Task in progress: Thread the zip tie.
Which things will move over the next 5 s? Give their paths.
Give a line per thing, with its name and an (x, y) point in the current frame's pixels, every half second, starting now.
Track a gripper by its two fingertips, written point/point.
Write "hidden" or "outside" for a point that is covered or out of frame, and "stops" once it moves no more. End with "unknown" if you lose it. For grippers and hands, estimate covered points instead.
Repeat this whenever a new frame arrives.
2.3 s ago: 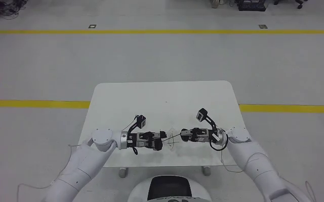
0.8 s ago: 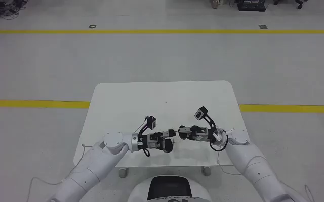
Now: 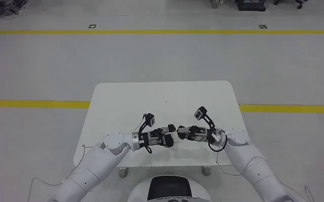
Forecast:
robot's left gripper: (172, 141)/(173, 127) (172, 141)/(173, 127) (172, 140)/(174, 127) (173, 139)/(175, 128) (174, 138)/(175, 129) (175, 137)/(176, 131) (175, 136)/(176, 132) stops

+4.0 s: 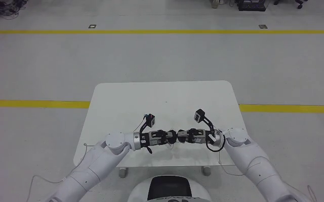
black zip tie: (169, 136) (168, 137) (168, 137) (167, 138) (164, 135) (162, 134) (152, 123) (148, 120) stops
robot's left gripper: (176, 135)/(176, 134) (176, 135)/(176, 134) (176, 135)/(176, 135) (175, 136)/(175, 136) (171, 131)/(171, 131) (171, 134)/(172, 134) (159, 119)/(159, 119) (153, 116)/(153, 115) stops
robot's right gripper: (176, 134)/(176, 135) (176, 135)/(176, 135) (177, 135)/(177, 135) (185, 125)/(180, 138) (185, 125)/(181, 139) (185, 125)/(181, 139) (185, 125)/(181, 139) (179, 128)/(182, 140) (174, 139)/(186, 142) (173, 139)/(189, 131) (173, 140)/(188, 129)

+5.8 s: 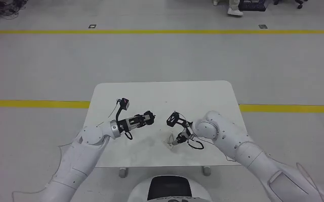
robot's right gripper: (172, 145)/(185, 127) (170, 148)/(182, 127) (170, 148)/(180, 126) (171, 142)/(174, 135) (171, 140)/(172, 140) (172, 145)/(172, 145) (172, 146)/(173, 144) (171, 148)/(174, 140) stops

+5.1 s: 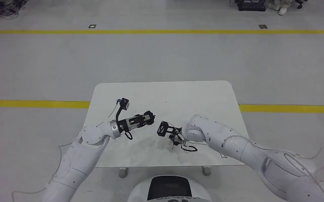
black zip tie: (146, 119) (146, 119) (146, 119) (147, 120) (149, 123) (151, 126) (153, 129) (155, 129) (156, 129) stops
black zip tie: (173, 139) (172, 135) (172, 131) (172, 128) (175, 127) (178, 125) (180, 123) (181, 121) (179, 120) (177, 119) (175, 118)
robot's left gripper: (153, 116)/(153, 115) (153, 116)/(153, 115) (153, 116)/(153, 115) (153, 116)/(153, 115) (154, 115)/(154, 115) (158, 123)/(158, 123) (159, 123)/(159, 123) (161, 124)/(161, 124) (165, 124)/(165, 124) stops
robot's right gripper: (171, 140)/(172, 140) (171, 137)/(171, 137) (172, 133)/(172, 133) (175, 130)/(175, 130) (175, 129)/(175, 129) (180, 128)/(180, 127) (179, 126)/(179, 125) (179, 122)/(179, 122) (178, 121)/(178, 121) (177, 120)/(178, 120) (173, 119)/(173, 118)

